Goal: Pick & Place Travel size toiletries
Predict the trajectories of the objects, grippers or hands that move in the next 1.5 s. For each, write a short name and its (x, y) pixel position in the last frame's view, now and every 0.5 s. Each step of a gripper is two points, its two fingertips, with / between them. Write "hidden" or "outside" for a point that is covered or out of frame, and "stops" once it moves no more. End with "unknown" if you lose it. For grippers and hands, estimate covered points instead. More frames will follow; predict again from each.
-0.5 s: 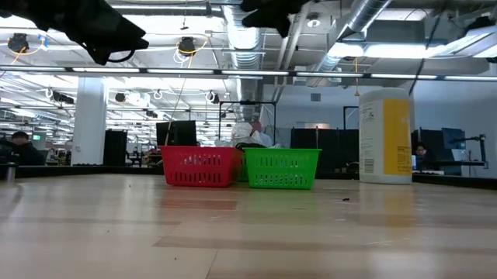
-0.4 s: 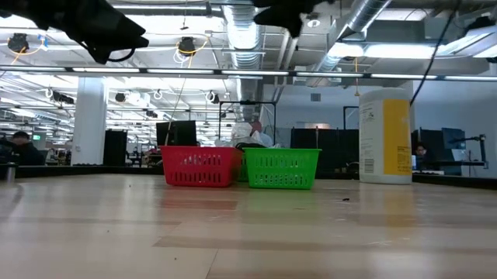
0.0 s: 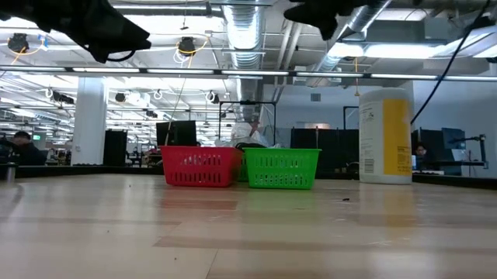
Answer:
robot's left gripper: (151, 43)/(150, 37) (146, 65)/(145, 59) (134, 71)/(132, 65) (131, 79)/(129, 73)
robot's right gripper: outside/(281, 12) (307, 26)/(303, 41) (320, 59)/(316, 71) (358, 71)/(353, 82)

